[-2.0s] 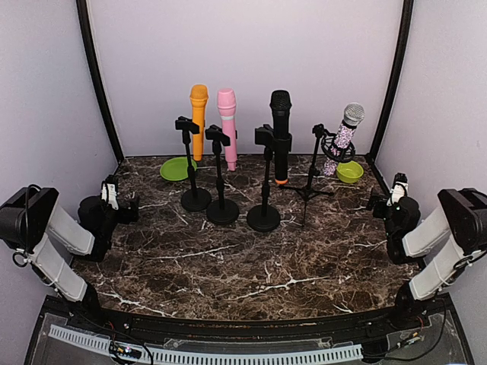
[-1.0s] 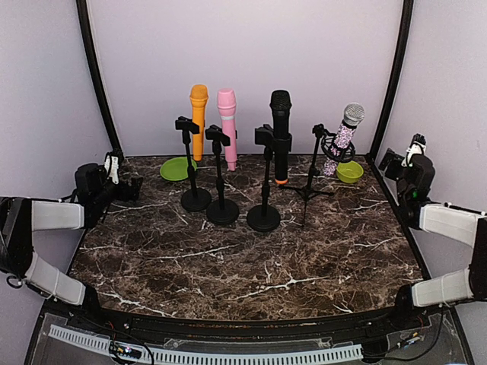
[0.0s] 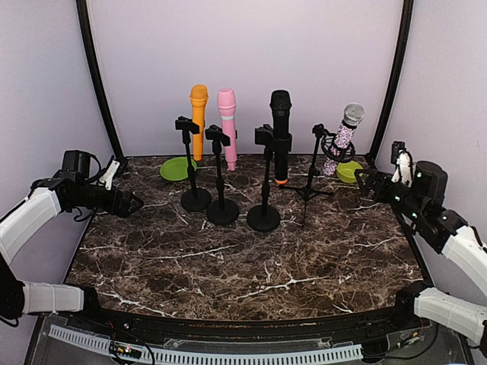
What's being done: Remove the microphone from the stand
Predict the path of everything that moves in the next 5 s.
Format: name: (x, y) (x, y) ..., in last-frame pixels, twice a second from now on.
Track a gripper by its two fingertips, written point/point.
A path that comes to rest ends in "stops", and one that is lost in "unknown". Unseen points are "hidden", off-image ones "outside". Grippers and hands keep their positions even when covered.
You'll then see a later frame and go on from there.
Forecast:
glittery microphone with silver head: (343, 139) (343, 139) (343, 139) (342, 138) (344, 142) (351, 157) (349, 154) (354, 163) (362, 176) stops
black tripod stand with shock mount: (318, 169) (318, 169) (318, 169) (323, 167) (328, 170) (332, 180) (327, 188) (327, 197) (330, 204) stops
robot's left gripper: (123, 195)/(142, 204) (121, 193)/(140, 203) (119, 191)/(139, 202) (119, 190)/(138, 201) (118, 188)/(137, 200) (120, 188)/(138, 200) (119, 188)/(137, 200) stops
robot's right gripper: (356, 172)/(376, 176) (338, 160)/(346, 167) (335, 156)/(339, 164) (336, 155)/(337, 161) (343, 163)/(343, 165) (343, 182)/(342, 184) (340, 162)/(339, 165) (347, 180)/(343, 190) (346, 205)/(354, 217) (348, 215)/(365, 222) (340, 207)/(354, 201)

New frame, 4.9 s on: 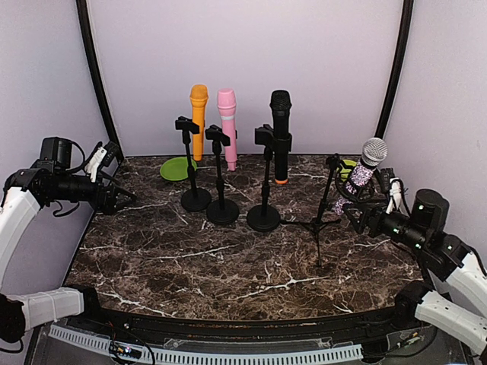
glittery microphone with silver head: (361, 174) (357, 176) (352, 174) (352, 173) (299, 177) (245, 182) (238, 186) (241, 197) stops
black tripod stand with shock mount: (329, 203) (327, 204) (325, 205) (325, 212) (282, 218) (239, 219) (229, 221) (230, 227) stops
robot's left gripper: (120, 184)/(135, 198) (119, 183)/(134, 196) (118, 178)/(133, 192) (117, 178)/(132, 192) (117, 177)/(132, 191) (117, 177)/(132, 192) (125, 167)/(135, 186) (187, 162)/(180, 197) (226, 169)/(221, 208) (249, 181)/(246, 213) (252, 184)/(250, 200)
robot's right gripper: (343, 207)/(361, 202) (337, 204)/(347, 198) (329, 199)/(336, 194) (334, 202)/(341, 194) (281, 215)/(288, 203) (231, 212)/(239, 200) (220, 217)/(236, 195) (243, 233)/(261, 202) (261, 241)/(280, 213) (273, 240)/(291, 217) (273, 239)/(289, 219)

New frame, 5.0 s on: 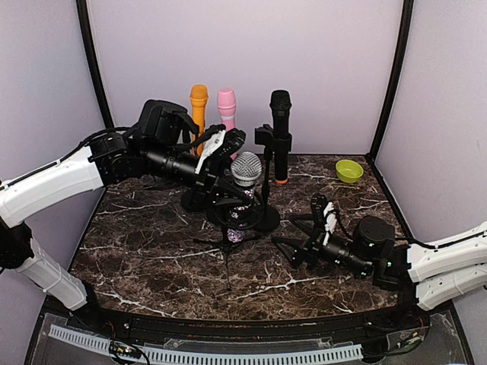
glittery microphone with silver head: (242, 195) (240, 195) (239, 195) (237, 175) (231, 124) (199, 150) (166, 180) (145, 204) (152, 208) (152, 213) (151, 214)
robot's left gripper: (252, 184)/(250, 200) (250, 184)/(247, 201) (249, 182)/(247, 199) (246, 165)/(244, 183) (239, 105)/(237, 126) (171, 71)/(174, 88) (132, 153)/(139, 158) (146, 191)/(154, 192) (155, 197)/(163, 197) (155, 204)/(164, 203) (149, 205)/(168, 205)
robot's right gripper: (273, 239)/(289, 219) (269, 235)/(286, 214) (254, 207)/(270, 182) (245, 220)/(262, 196) (250, 219)/(269, 197) (261, 217)/(283, 195) (271, 213)/(296, 190) (292, 190)/(317, 184) (279, 198)/(306, 189) (284, 202)/(310, 194) (285, 210)/(311, 201)

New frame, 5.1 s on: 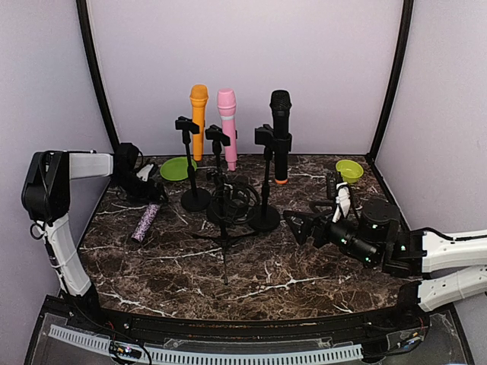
glittery microphone with silver head: (151, 214) (160, 217) stops
robot's left gripper: (149, 202)/(167, 201) (147, 178)/(163, 182) (193, 193)/(193, 206) (213, 196)/(211, 208) (223, 201)/(220, 214) (225, 201)/(222, 213) (222, 205)/(222, 209) (221, 201)/(221, 204) (220, 203)/(220, 206) (221, 206)/(221, 209) (219, 208)/(219, 211)
robot's right gripper: (284, 213)/(309, 204) (260, 235)/(277, 232) (237, 227)/(245, 234) (228, 225)/(234, 234) (230, 221)/(234, 230) (227, 217)/(230, 225) (225, 222)/(226, 226) (222, 221)/(225, 223) (221, 232)/(234, 234) (223, 227)/(226, 233) (224, 229)/(225, 231)

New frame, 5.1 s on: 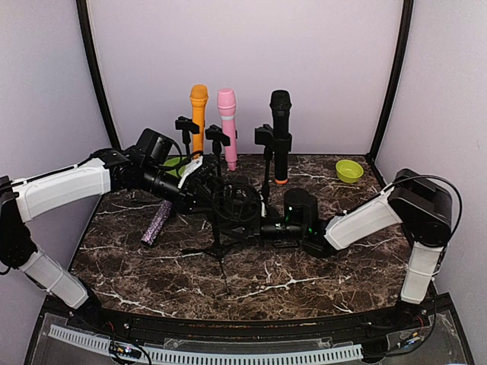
black tripod stand with shock mount: (223, 227) (221, 232) (222, 242) (222, 243) (222, 243) (222, 244) (222, 246) (221, 250) stops
robot's left gripper: (218, 208)/(218, 211) (215, 211)/(215, 215) (208, 214)/(207, 232) (200, 222)/(199, 240) (199, 191)/(197, 209) (203, 185)/(204, 202) (202, 190)/(205, 206) (202, 192)/(205, 209) (201, 192)/(205, 209) (161, 180)/(170, 194) (153, 186)/(162, 202)
robot's right gripper: (221, 229)/(223, 231) (219, 234)/(222, 233) (226, 238)/(237, 237) (241, 251)/(246, 257) (223, 234)/(226, 241) (221, 235)/(222, 238) (221, 235)/(223, 237) (226, 238)/(240, 238) (240, 228)/(258, 224) (200, 213)/(223, 206) (205, 228)/(221, 221)

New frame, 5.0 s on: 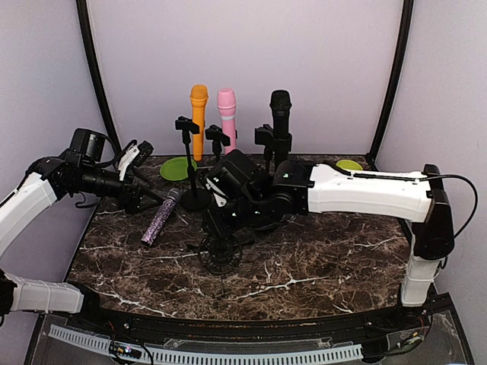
black tripod stand with shock mount: (221, 253) (231, 252) (257, 252) (320, 236) (354, 208) (360, 190) stops
robot's right gripper: (204, 228)/(220, 221) (216, 227)/(221, 224) (244, 226)/(250, 223) (317, 211)/(323, 210) (361, 177)/(366, 177) (359, 164)/(367, 165) (348, 144)/(376, 148) (300, 146)/(324, 141) (269, 156)/(289, 142) (267, 144)/(277, 137) (261, 150)/(272, 142)

